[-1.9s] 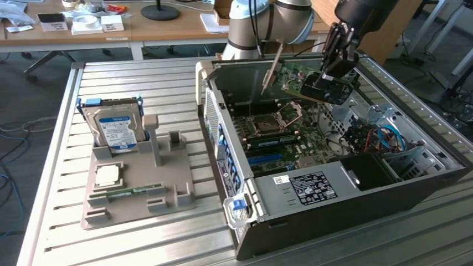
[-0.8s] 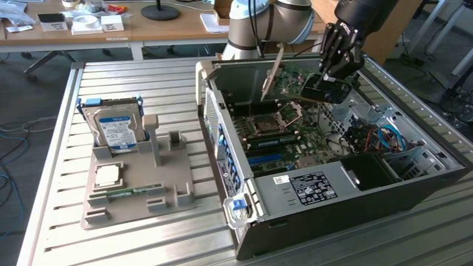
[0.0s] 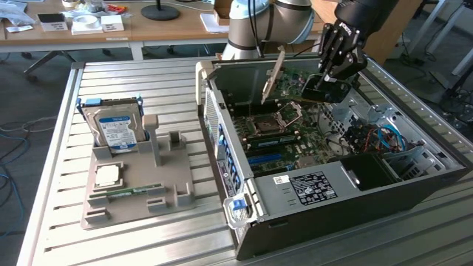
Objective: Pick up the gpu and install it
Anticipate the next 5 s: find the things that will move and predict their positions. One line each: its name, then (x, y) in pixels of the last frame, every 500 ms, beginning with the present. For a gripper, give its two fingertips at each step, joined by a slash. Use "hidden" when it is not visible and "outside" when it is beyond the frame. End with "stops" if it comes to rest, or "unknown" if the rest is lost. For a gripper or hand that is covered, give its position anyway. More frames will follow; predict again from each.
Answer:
graphics card: (307, 85) (308, 86) (309, 87) (310, 88) (311, 90) (311, 92) (311, 93) (310, 95) stops
gripper: (318, 83)/(321, 88) (318, 83)/(321, 88) (320, 84)/(323, 90) (321, 85)/(324, 91) (321, 87)/(325, 92) (322, 88)/(326, 94) (322, 89)/(326, 94) (322, 90)/(326, 96) (322, 90)/(326, 96) (320, 91)/(324, 97) (319, 93)/(323, 99)

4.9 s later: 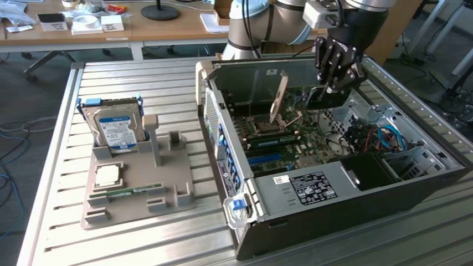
graphics card: (309, 98) (308, 98) (308, 99) (308, 99) (308, 99) (308, 100) (306, 102) (304, 105) (302, 109) (300, 111) (299, 113)
gripper: (320, 93)/(323, 98) (319, 94)/(323, 99) (319, 95)/(323, 100) (319, 95)/(323, 100) (318, 95)/(322, 100) (318, 95)/(322, 100) (316, 98)/(320, 103) (315, 101)/(318, 107) (312, 104)/(316, 110) (311, 107)/(314, 113) (310, 108)/(313, 114)

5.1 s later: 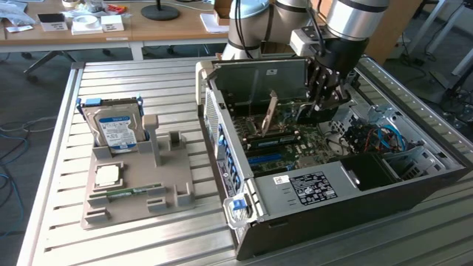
graphics card: (299, 113) (295, 117) (293, 120) (291, 123) (288, 126) (286, 129) (285, 130) (284, 131) stops
gripper: (309, 109)/(313, 114) (306, 112)/(310, 117) (303, 115)/(306, 120) (301, 118)/(304, 123) (299, 121)/(303, 127) (297, 124)/(300, 130) (294, 126)/(297, 132) stops

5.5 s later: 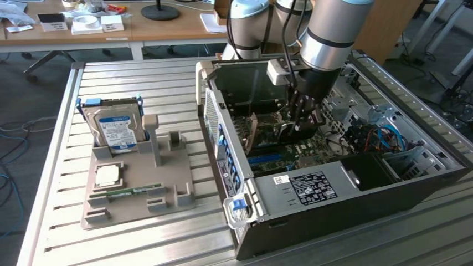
graphics card: (281, 133) (280, 134) (279, 135) (278, 136) (277, 137) (277, 138) (277, 138) (277, 138) (276, 139) stops
gripper: (291, 128)/(294, 133) (290, 129)/(293, 135) (289, 131)/(292, 137) (287, 132)/(290, 138) (287, 133)/(290, 138) (287, 133)/(290, 139) (286, 134)/(289, 139) (286, 134)/(289, 140) (286, 134)/(289, 140) stops

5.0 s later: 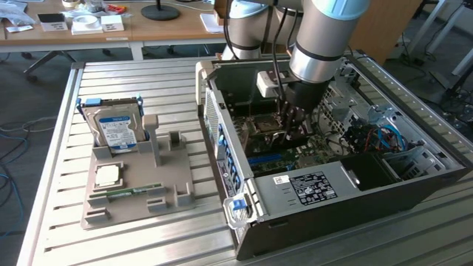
graphics card: (273, 141) (272, 142) (271, 142) (269, 143) (268, 143) (268, 143) (267, 143) stops
gripper: (283, 136)/(286, 142) (282, 138)/(285, 143) (280, 138)/(283, 144) (278, 138)/(281, 144) (278, 139)/(281, 145) (277, 140)/(280, 145) stops

